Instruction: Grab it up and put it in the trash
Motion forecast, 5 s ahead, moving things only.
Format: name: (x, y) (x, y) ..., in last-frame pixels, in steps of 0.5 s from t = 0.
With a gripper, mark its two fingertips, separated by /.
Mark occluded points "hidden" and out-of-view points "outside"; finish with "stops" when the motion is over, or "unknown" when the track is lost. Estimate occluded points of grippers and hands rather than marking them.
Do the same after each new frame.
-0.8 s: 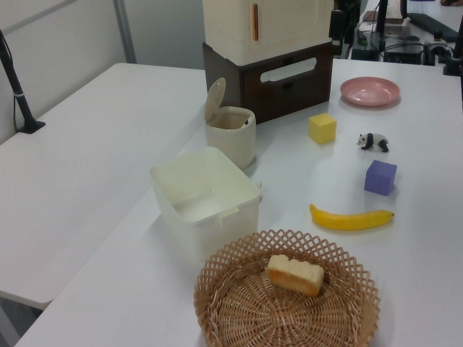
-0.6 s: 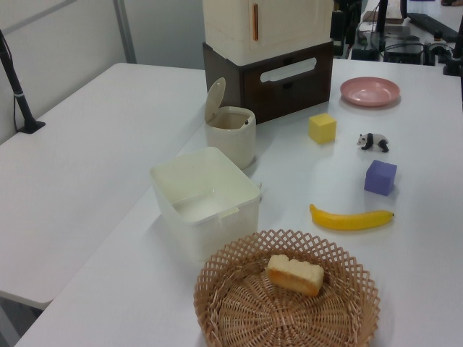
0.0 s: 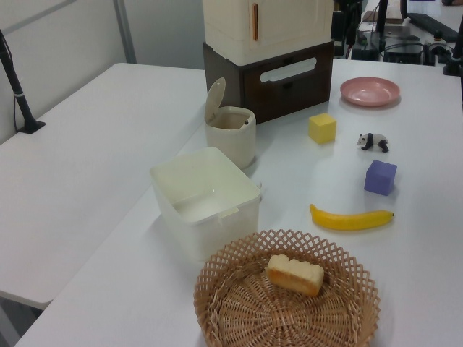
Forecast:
gripper: (350, 45)/(339, 56) (348, 51)/(338, 62) (328, 71)/(321, 84) (296, 94)/(290, 110) (280, 123)/(274, 141) (273, 147)/(271, 165) (267, 173)/(265, 192) (261, 184)/(259, 202) (256, 189)/(254, 206) (249, 192)/(248, 205) (247, 196)/(247, 205)

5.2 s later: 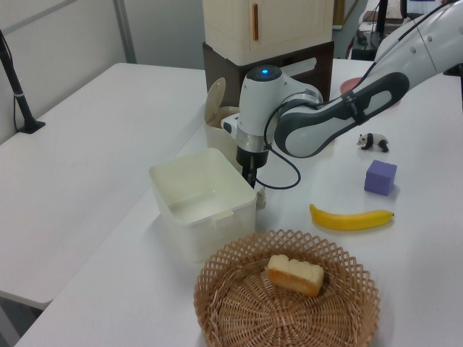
crumpled white paper: (255, 198) (255, 198) (257, 198) (264, 192) (276, 141) (279, 99) (259, 85) (247, 87) hidden hidden hidden
gripper: (246, 193)/(245, 203) (255, 189)/(255, 208) (256, 195)/(255, 204) (261, 193)/(261, 197) (275, 143)/(275, 146) (279, 101)/(278, 104) (251, 80)/(249, 82) (242, 88)/(236, 93) (247, 81)/(229, 91) (282, 73)/(264, 83) (340, 43)/(325, 54)

